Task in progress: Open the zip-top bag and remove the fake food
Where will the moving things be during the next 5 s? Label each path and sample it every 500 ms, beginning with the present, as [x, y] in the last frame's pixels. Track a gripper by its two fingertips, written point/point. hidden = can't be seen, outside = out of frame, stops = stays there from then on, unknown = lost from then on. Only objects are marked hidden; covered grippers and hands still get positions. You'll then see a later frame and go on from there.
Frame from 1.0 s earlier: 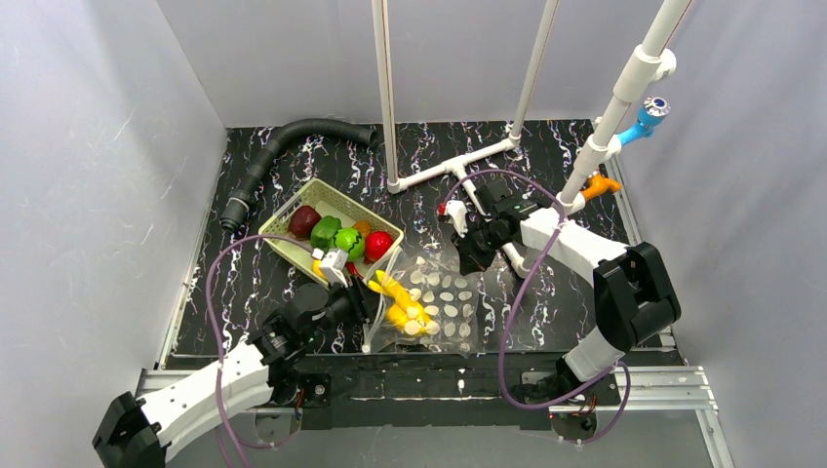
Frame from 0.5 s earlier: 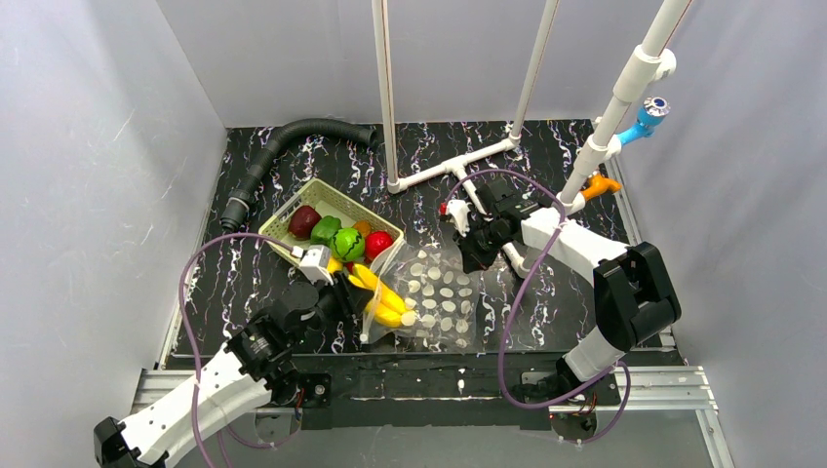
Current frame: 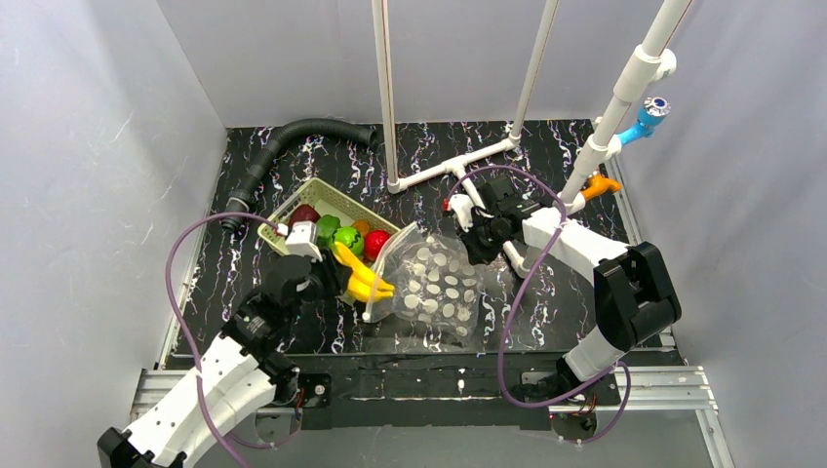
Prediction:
yellow banana bunch: [362, 277] [339, 253] [322, 243] [322, 243] [316, 244] stops
robot's left gripper: [338, 268]/[349, 267] [318, 246]/[328, 242] [300, 238]/[309, 234] [299, 239]/[312, 232] [280, 235]/[313, 220] [278, 250]/[312, 235] [291, 262]/[322, 249] [300, 266]/[329, 253] [299, 265]/[329, 252] [281, 269]/[315, 254] [265, 271]/[304, 259]
robot's right gripper: [472, 261]/[472, 261] [473, 260]/[473, 260] [473, 260]/[473, 260] [473, 261]/[473, 261] [473, 261]/[474, 260] [466, 264]/[476, 249] [464, 258]/[477, 231] [482, 287]/[487, 248] [510, 302]/[520, 260] [517, 290]/[538, 257] [522, 270]/[550, 247]

